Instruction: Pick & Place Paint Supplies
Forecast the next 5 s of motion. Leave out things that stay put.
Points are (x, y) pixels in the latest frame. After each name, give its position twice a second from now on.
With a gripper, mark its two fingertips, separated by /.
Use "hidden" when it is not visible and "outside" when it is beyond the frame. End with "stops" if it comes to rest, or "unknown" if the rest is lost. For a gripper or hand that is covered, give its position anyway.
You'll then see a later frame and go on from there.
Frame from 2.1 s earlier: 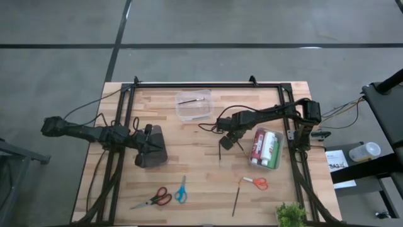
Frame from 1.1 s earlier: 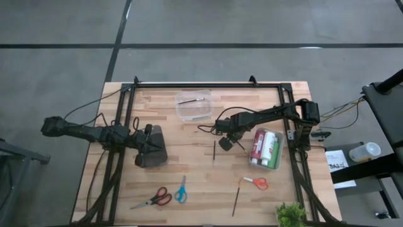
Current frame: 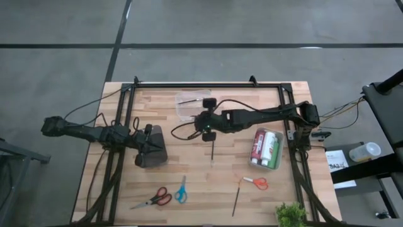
black paintbrush with orange bristles: (209, 123) (201, 116) (197, 110) (195, 106) stops
robot's right gripper: (199, 116)/(199, 116) (192, 106)/(192, 106) (188, 106)/(188, 106) (186, 109)/(186, 106) (190, 118)/(191, 115) (206, 140)/(209, 138) (211, 145)/(214, 145) (211, 150)/(214, 150) (211, 153)/(214, 152) stops

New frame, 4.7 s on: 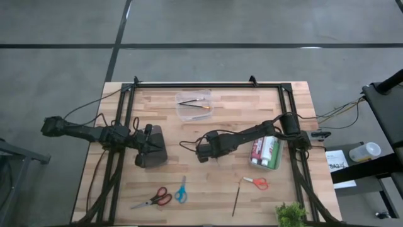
black paintbrush: (215, 154) (215, 154) hidden hidden hidden hidden (203, 108) (198, 107) stops
robot's right gripper: (214, 152)/(215, 152) (214, 151)/(214, 151) (208, 138)/(208, 138) (198, 112)/(198, 111) (197, 106)/(197, 106) (195, 105)/(195, 105) (195, 112)/(195, 110) (193, 112)/(194, 109) (198, 123)/(199, 122) (215, 150)/(216, 149) (225, 169)/(226, 168)

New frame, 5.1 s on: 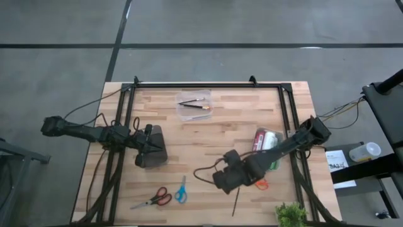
long brown paintbrush: (236, 199) (236, 199) (236, 199) (237, 199) (238, 199) (229, 186) (217, 169) (204, 140) (203, 114) (199, 109) (196, 108)
robot's right gripper: (227, 172)/(228, 172) (235, 187)/(236, 187) (238, 191)/(240, 191) (239, 187)/(240, 187) (240, 188)/(240, 188) (237, 184)/(237, 184) (227, 166)/(227, 166) (213, 127)/(213, 127) (195, 105)/(195, 105) (189, 97)/(189, 97) (190, 100)/(190, 100)

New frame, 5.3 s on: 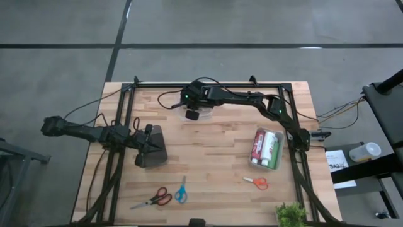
robot's right gripper: (188, 101)/(189, 99) (189, 102)/(190, 98) (200, 115)/(202, 111) (220, 154)/(222, 150) (238, 180)/(241, 176) (254, 197)/(258, 194) (261, 196)/(264, 193) (261, 192)/(264, 189) (260, 191)/(262, 188) (262, 188)/(262, 188) (258, 190)/(258, 190)

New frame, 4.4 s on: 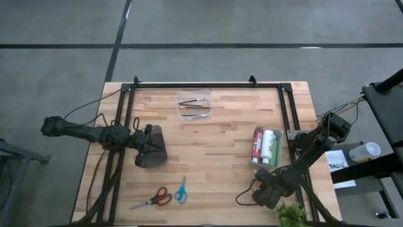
orange scissors: (260, 180) (256, 180) (248, 182) (235, 176) (219, 148) (203, 120) (195, 120) (190, 129) (190, 140) (183, 147) (180, 150)
robot's right gripper: (262, 188)/(262, 188) (260, 190)/(260, 190) (251, 192)/(251, 192) (237, 190)/(237, 190) (222, 159)/(222, 159) (206, 126)/(206, 126) (195, 129)/(195, 129) (190, 138)/(190, 138) (191, 149)/(191, 149) (186, 154)/(186, 154) (184, 156)/(184, 155)

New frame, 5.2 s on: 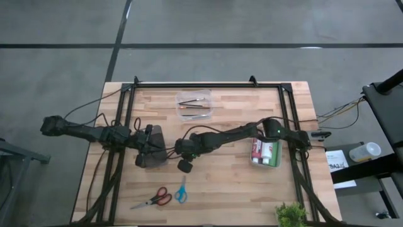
robot's right gripper: (183, 156)/(183, 156) (182, 157)/(183, 155) (179, 157)/(180, 154) (188, 157)/(188, 153) (221, 149)/(220, 145) (241, 145)/(240, 141) (251, 144)/(251, 140) (256, 142)/(256, 139) stops

